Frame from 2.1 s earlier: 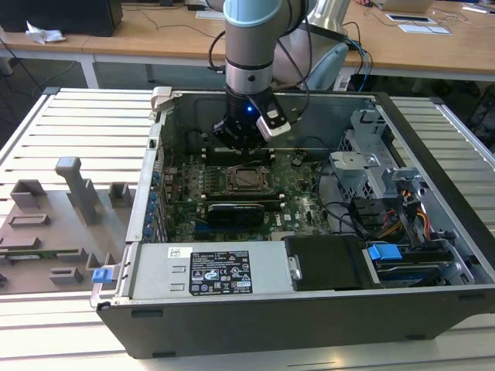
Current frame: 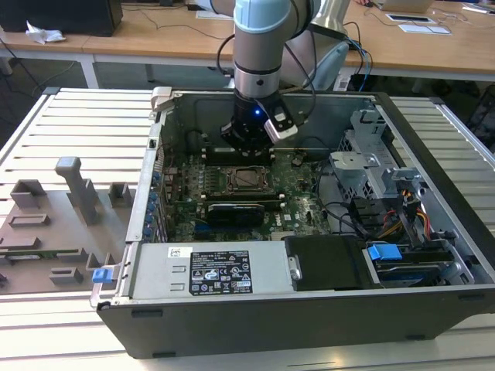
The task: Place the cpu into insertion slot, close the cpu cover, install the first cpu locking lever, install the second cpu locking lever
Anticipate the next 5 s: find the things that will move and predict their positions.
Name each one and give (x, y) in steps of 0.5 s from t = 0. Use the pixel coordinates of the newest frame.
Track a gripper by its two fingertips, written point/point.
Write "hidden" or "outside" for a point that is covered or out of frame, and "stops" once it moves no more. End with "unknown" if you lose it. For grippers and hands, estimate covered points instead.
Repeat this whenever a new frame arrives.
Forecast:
gripper: (251, 164)/(251, 164) (252, 164)/(251, 164) (252, 169)/(252, 169) (252, 174)/(252, 174) (253, 177)/(253, 177) (253, 173)/(253, 173) (254, 169)/(254, 169) (254, 168)/(254, 168) (254, 165)/(254, 165) (255, 162)/(254, 162) (255, 158)/(255, 158)

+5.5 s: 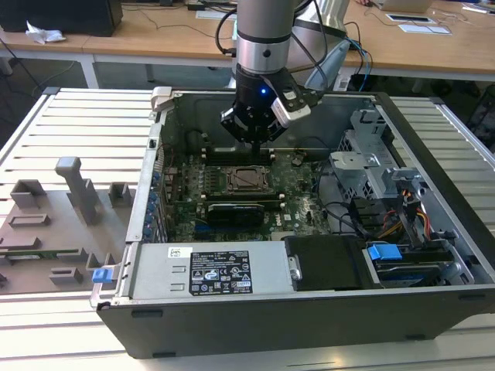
gripper: (255, 158)/(255, 158) (255, 158)/(255, 158) (255, 158)/(255, 158) (255, 159)/(255, 159) (256, 163)/(256, 163) (256, 167)/(256, 167) (257, 169)/(257, 169) (257, 172)/(257, 172) (258, 175)/(257, 175) (258, 178)/(258, 178) (259, 180)/(258, 181)

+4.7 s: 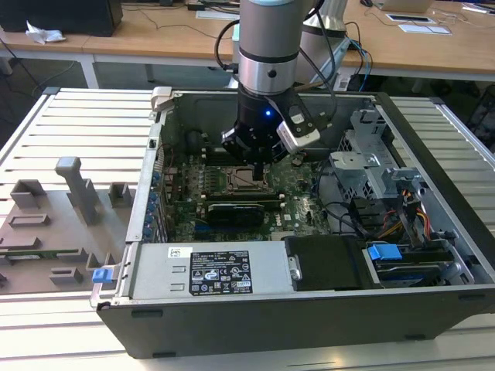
gripper: (258, 179)/(258, 179) (259, 181)/(258, 181) (259, 184)/(259, 184) (259, 187)/(259, 187) (260, 190)/(259, 190) (259, 189)/(259, 189) (257, 172)/(257, 172) (257, 174)/(257, 174) (257, 176)/(256, 176) (256, 180)/(256, 180) (256, 182)/(255, 182)

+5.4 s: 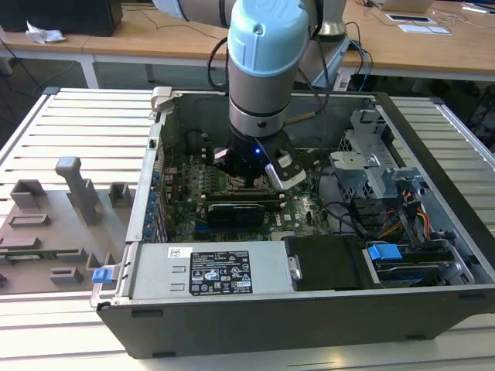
gripper: (248, 186)/(248, 186) (235, 191)/(234, 192) (227, 193)/(227, 193) (225, 193)/(225, 193) stops

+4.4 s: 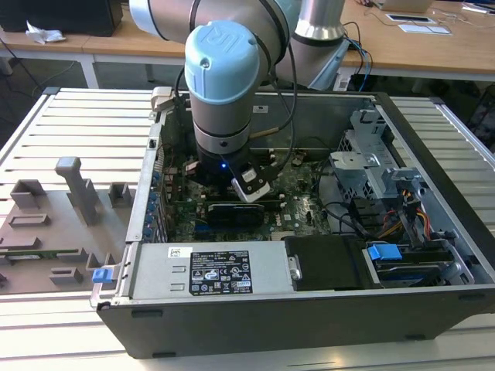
gripper: (224, 192)/(224, 192) (223, 192)/(223, 192) (223, 188)/(223, 188) (224, 190)/(224, 190) (224, 191)/(224, 191) (229, 190)/(229, 190) (240, 189)/(239, 189) (250, 184)/(250, 184) (252, 179)/(252, 179) (253, 172)/(252, 172) (253, 167)/(253, 167)

